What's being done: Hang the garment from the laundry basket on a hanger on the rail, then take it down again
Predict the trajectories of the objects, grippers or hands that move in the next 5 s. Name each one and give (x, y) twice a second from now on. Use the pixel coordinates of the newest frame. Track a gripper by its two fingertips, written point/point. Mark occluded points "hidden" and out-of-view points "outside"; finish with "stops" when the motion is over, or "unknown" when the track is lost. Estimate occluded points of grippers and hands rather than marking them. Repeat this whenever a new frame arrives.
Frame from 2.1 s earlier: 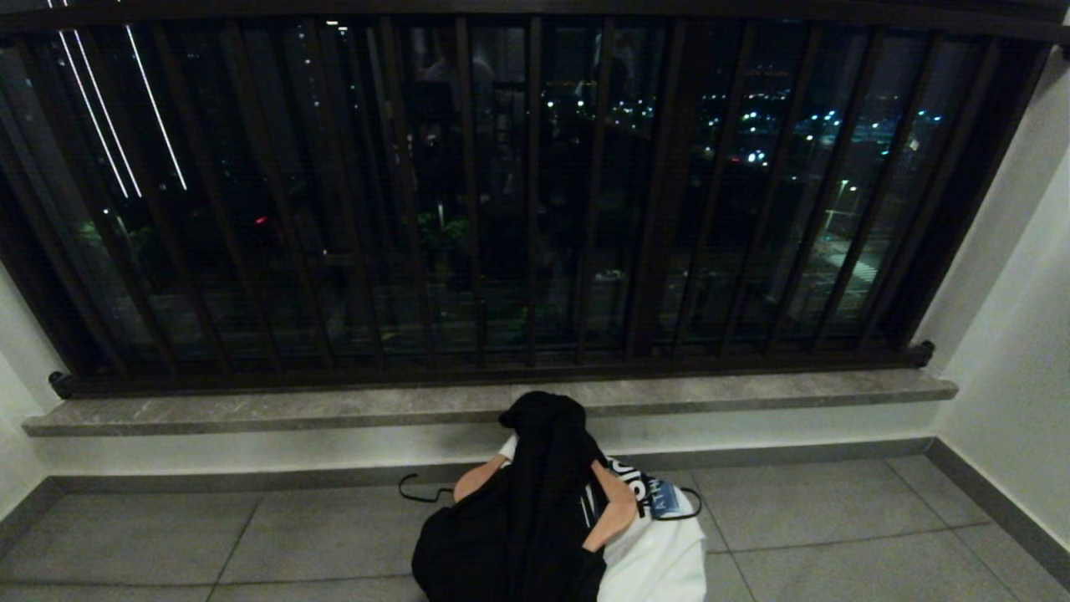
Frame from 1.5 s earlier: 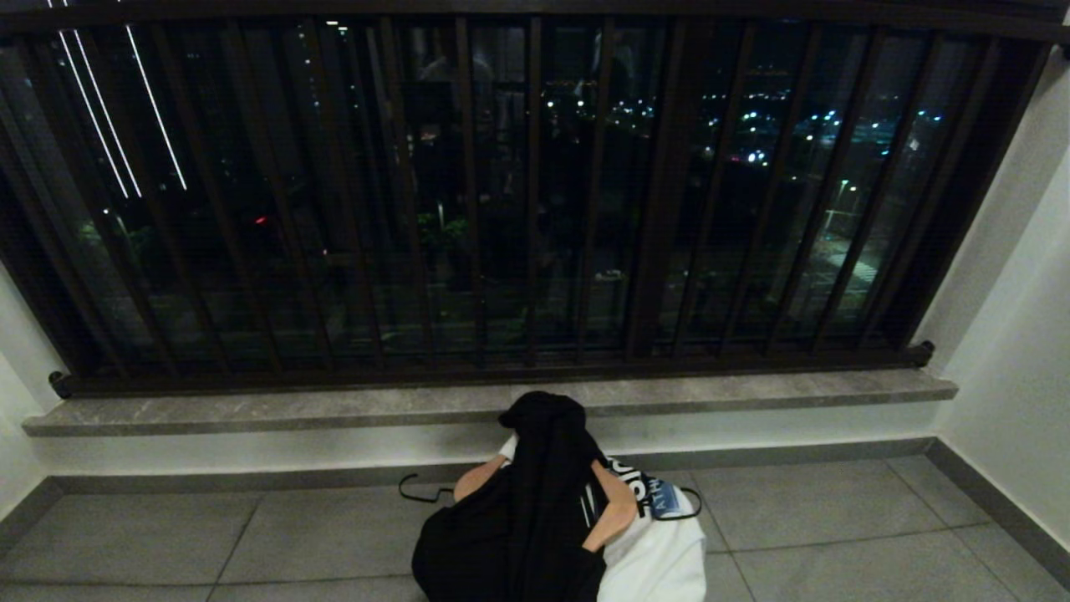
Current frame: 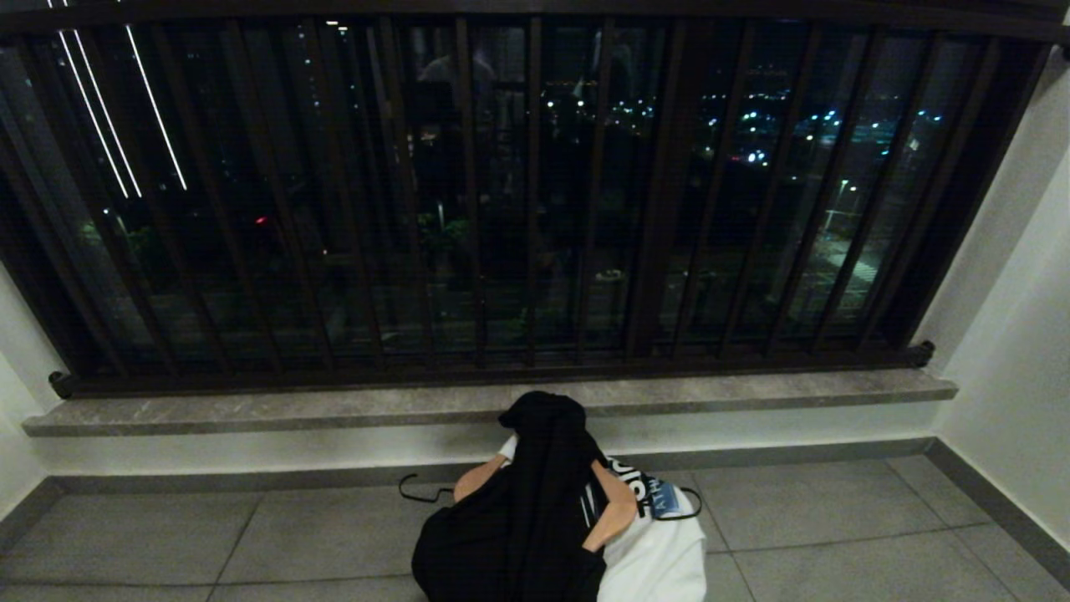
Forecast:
black printed T-shirt: (520, 515) (520, 515) (520, 515) (520, 514) (519, 509) (519, 505) (518, 495) (518, 482) (518, 470) (518, 463) (518, 458)
wooden hanger with black hook: (610, 488) (610, 488) (610, 488) (611, 486) (613, 481) (615, 475) (619, 465) (625, 453) (633, 442) (639, 438) (644, 435)

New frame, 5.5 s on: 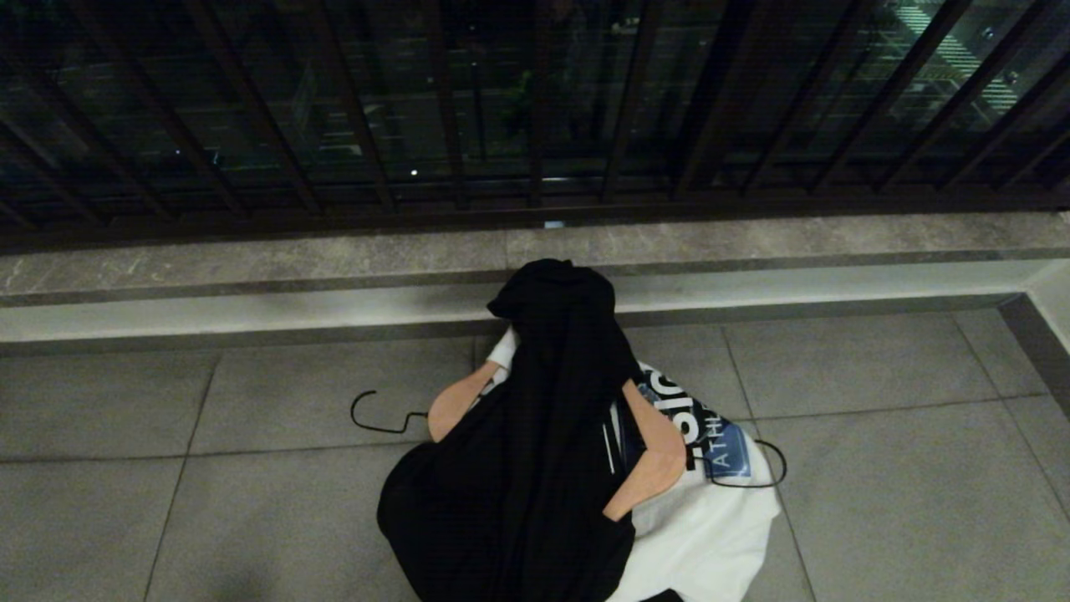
robot's left gripper: outside outside outside outside (91, 535)/(95, 537) (333, 483)/(335, 486) (517, 496)/(519, 500) (578, 499)/(579, 502) (606, 480)/(619, 505) (618, 466)/(652, 525) (618, 465)/(658, 534)

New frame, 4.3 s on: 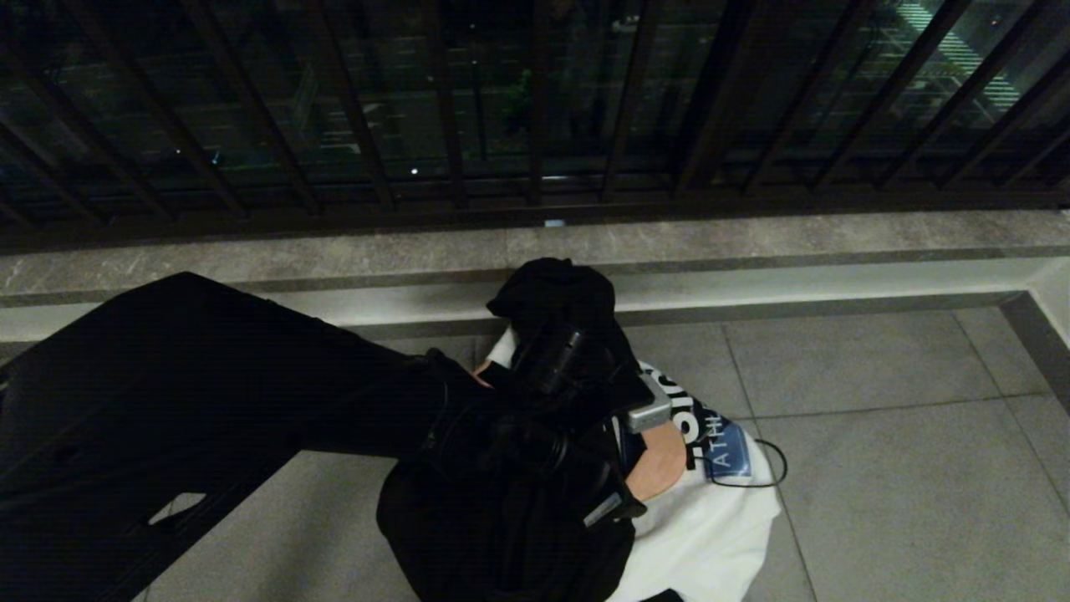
black printed T-shirt: (518, 453) (518, 453) (518, 453) (520, 455) (519, 453) (519, 451) (518, 448) (510, 434) (490, 426) (452, 429) (405, 435)
wooden hanger with black hook: (649, 433) (649, 433) (650, 433) (653, 436) (653, 428) (651, 418) (649, 403) (625, 361) (561, 328) (435, 290) (293, 269)
robot's left gripper: (615, 472)/(641, 520) (619, 462)/(657, 527) (621, 462)/(662, 534) (634, 470)/(681, 547) (649, 486)/(674, 527) (651, 483)/(671, 513) (652, 460)/(676, 489) (642, 421)/(673, 448) (609, 394)/(645, 423) (525, 364)/(563, 394) (415, 346)/(451, 371)

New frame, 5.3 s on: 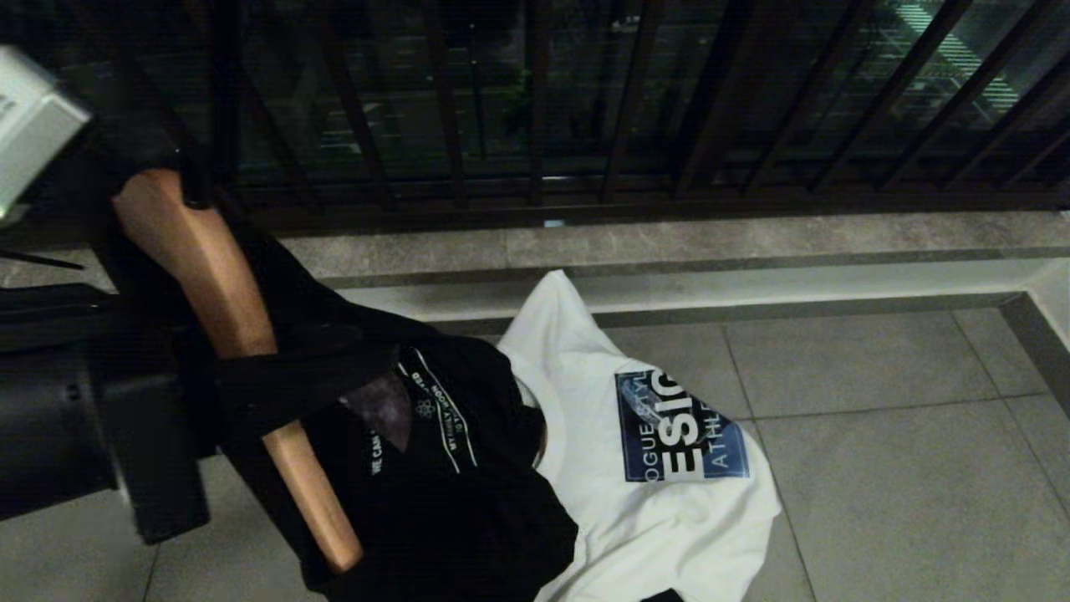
black printed T-shirt: (371, 440) (268, 446) (234, 457) (206, 467) (186, 468) (168, 468) (131, 487) (118, 511) (117, 527) stops
wooden hanger with black hook: (204, 271) (44, 432) hidden hidden hidden hidden hidden hidden hidden hidden hidden
robot's left gripper: (348, 351)/(381, 377) (166, 356)/(177, 385) outside outside stops

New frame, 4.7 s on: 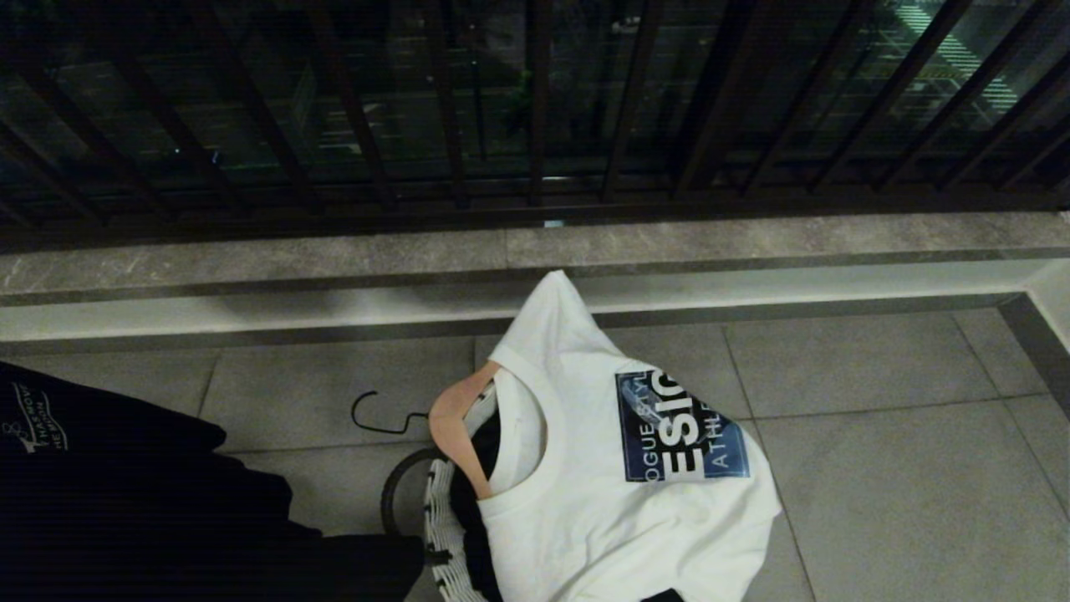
black printed T-shirt: (110, 518) (112, 530) (90, 552) (43, 582) (14, 594) hidden hidden hidden hidden hidden hidden

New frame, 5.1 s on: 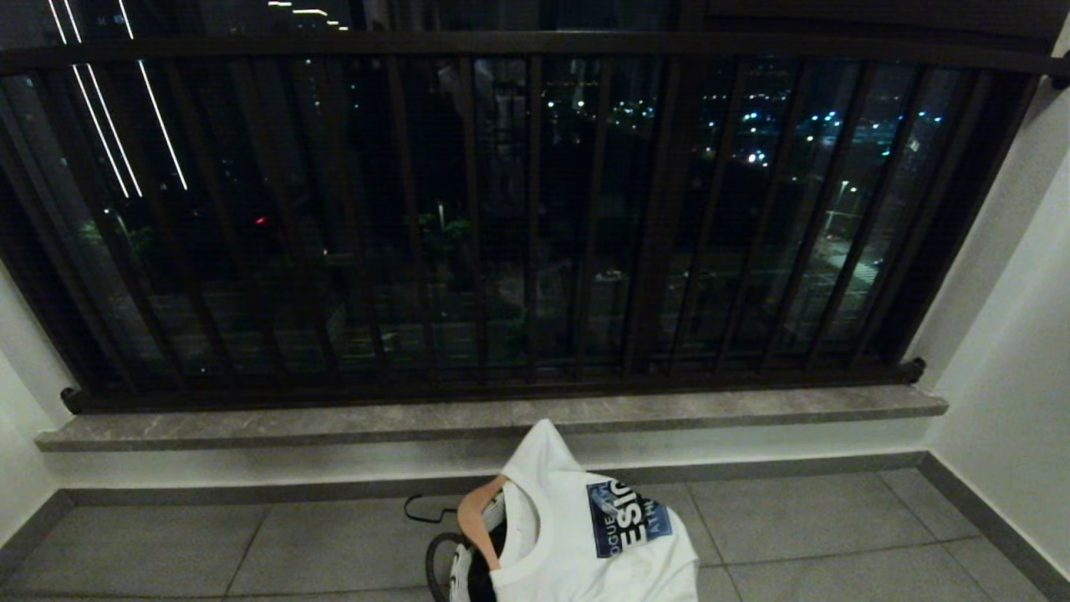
black printed T-shirt: hidden (44, 568) (84, 538) (88, 514) (91, 513) (89, 517) (89, 518) (89, 518) (90, 515) (118, 487) (144, 492)
robot's left gripper: outside outside outside outside outside outside outside outside outside outside outside/(11, 123)

